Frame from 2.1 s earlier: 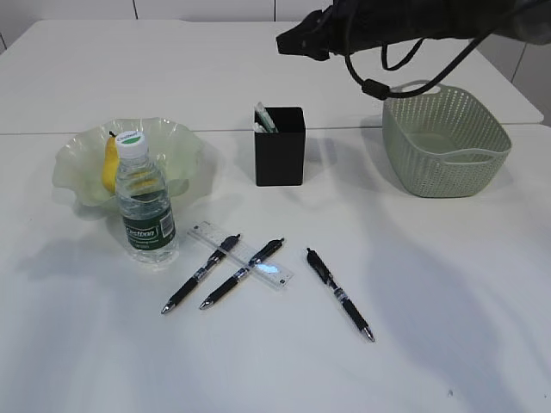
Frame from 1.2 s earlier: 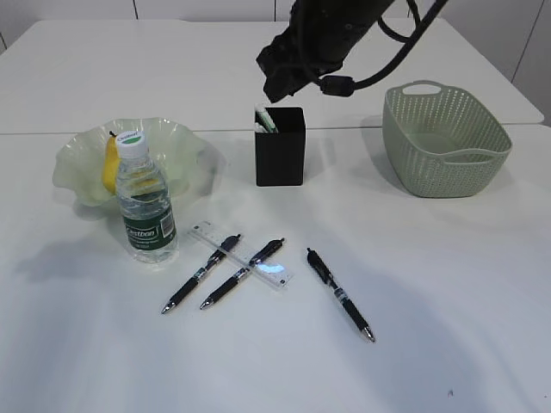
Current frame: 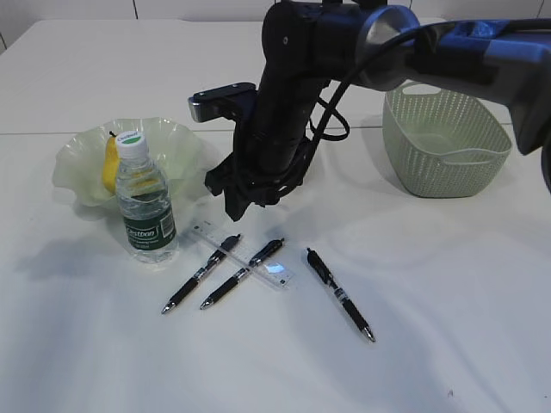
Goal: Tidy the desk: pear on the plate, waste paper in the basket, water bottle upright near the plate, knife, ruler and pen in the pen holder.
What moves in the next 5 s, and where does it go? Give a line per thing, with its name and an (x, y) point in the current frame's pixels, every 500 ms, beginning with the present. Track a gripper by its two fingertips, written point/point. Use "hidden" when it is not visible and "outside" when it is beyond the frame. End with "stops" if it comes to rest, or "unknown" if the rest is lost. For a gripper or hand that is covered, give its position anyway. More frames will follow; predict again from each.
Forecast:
clear plastic ruler: (241, 254) (241, 254) (241, 254) (241, 254) (241, 254) (241, 254) (241, 254) (241, 254) (242, 255) (243, 254) (247, 242)
robot's right gripper: (234, 212)/(257, 200) (231, 235)/(256, 225) (234, 243)/(259, 231) (229, 237)/(257, 224) (227, 237)/(254, 223) (225, 243)/(252, 228) (228, 255)/(254, 240) (229, 260)/(254, 246) (234, 259)/(251, 249) (234, 259)/(251, 249) (232, 243)/(249, 233)

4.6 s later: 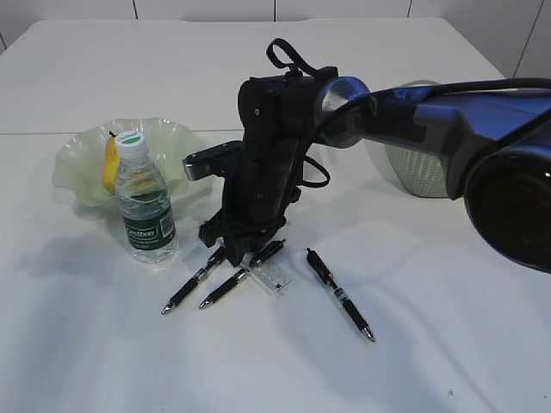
clear plastic ruler: (243, 254) (248, 241) (252, 221) (266, 196) (347, 180) (409, 162) (362, 119) (337, 101) (318, 75) (302, 55) (293, 55)
robot's right gripper: (234, 258)/(251, 248) (235, 245)/(252, 235) (239, 220)/(257, 211) (254, 198)/(272, 189) (348, 169)/(369, 162) (392, 168)/(414, 159) (350, 120)/(371, 113) (324, 110)/(343, 105) (310, 78)/(330, 74) (295, 59)/(313, 56) (287, 53)/(305, 51)

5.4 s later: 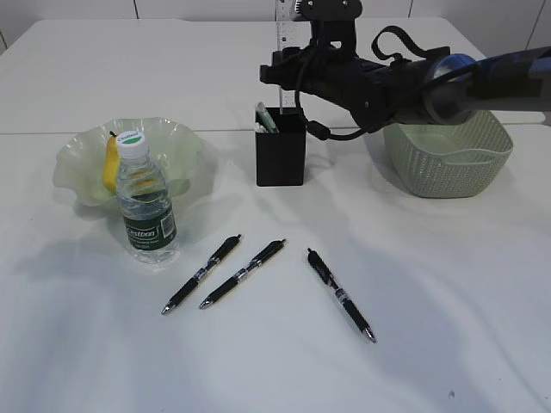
clear plastic ruler: (288, 59) (283, 83) (280, 94) (278, 109) (276, 123) (275, 132) stops
robot's right gripper: (281, 59)/(298, 58) (276, 78)/(293, 76) (274, 89)/(290, 86) (271, 96)/(288, 92) (270, 95)/(288, 91) (270, 98)/(289, 94) (284, 55)/(304, 51) (318, 36)/(342, 32) (322, 130)/(348, 123) (319, 208)/(343, 201) (318, 257)/(341, 250)

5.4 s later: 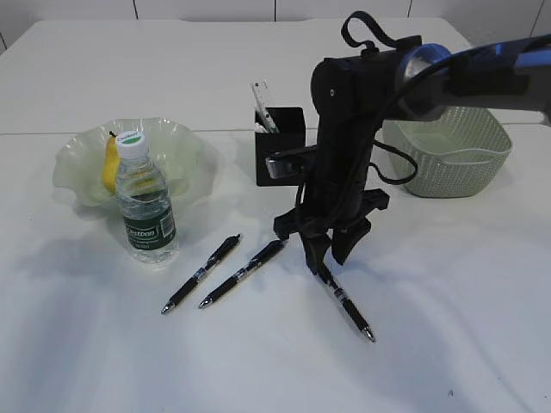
black pen: (340, 294) (340, 294) (340, 294) (340, 294) (341, 295) (341, 292) (340, 278) (338, 263) (338, 228) (324, 163) (321, 109)
robot's right gripper: (315, 267)/(337, 259) (308, 264)/(330, 256) (305, 258)/(326, 251) (304, 261)/(325, 253) (305, 265)/(326, 258) (311, 264)/(320, 260) (311, 263)/(318, 261) (307, 225)/(314, 223) (307, 187)/(315, 183) (313, 124)/(321, 122) (315, 70)/(324, 69)

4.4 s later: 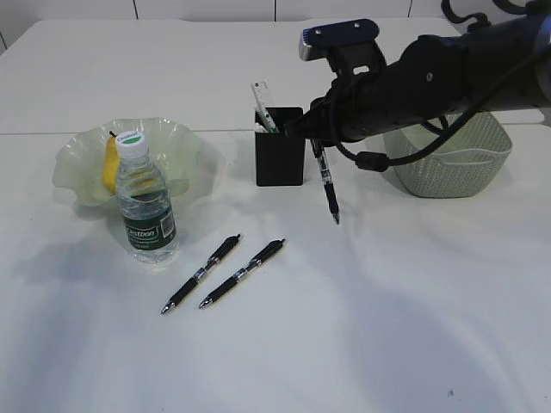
black pen: (325, 170) (323, 112) (304, 88) (290, 85) (286, 106) (284, 117) (282, 128) (281, 134) stops
robot's right gripper: (309, 132)/(317, 130) (317, 75)/(325, 73) (300, 34)/(308, 33) (289, 38)/(297, 37) (286, 72)/(293, 71) (286, 73)/(294, 72) (284, 73)/(296, 72) (281, 71)/(298, 69) (294, 26)/(314, 25) (303, 33)/(326, 34) (278, 59)/(303, 67)

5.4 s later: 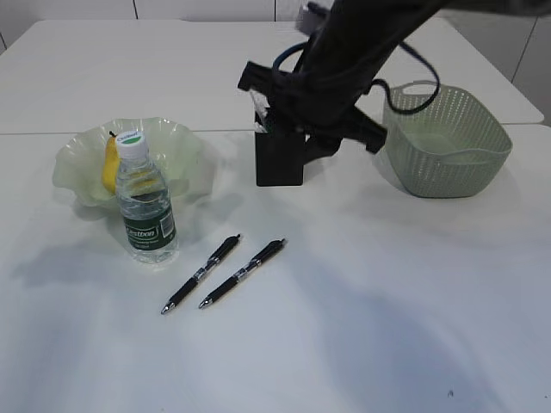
black pen: (242, 274) (242, 274) (242, 274) (242, 274) (242, 274) (247, 273) (261, 271) (275, 270) (297, 267) (339, 254) (382, 219)
robot's right gripper: (272, 150)/(295, 160) (247, 231)/(266, 243) (245, 237)/(262, 249) (253, 248)/(270, 260) (252, 249)/(269, 261) (253, 252)/(269, 264) (256, 254)/(265, 262) (260, 257)/(265, 259) (285, 234)/(291, 234) (343, 248)/(348, 247) (366, 177)/(371, 176)

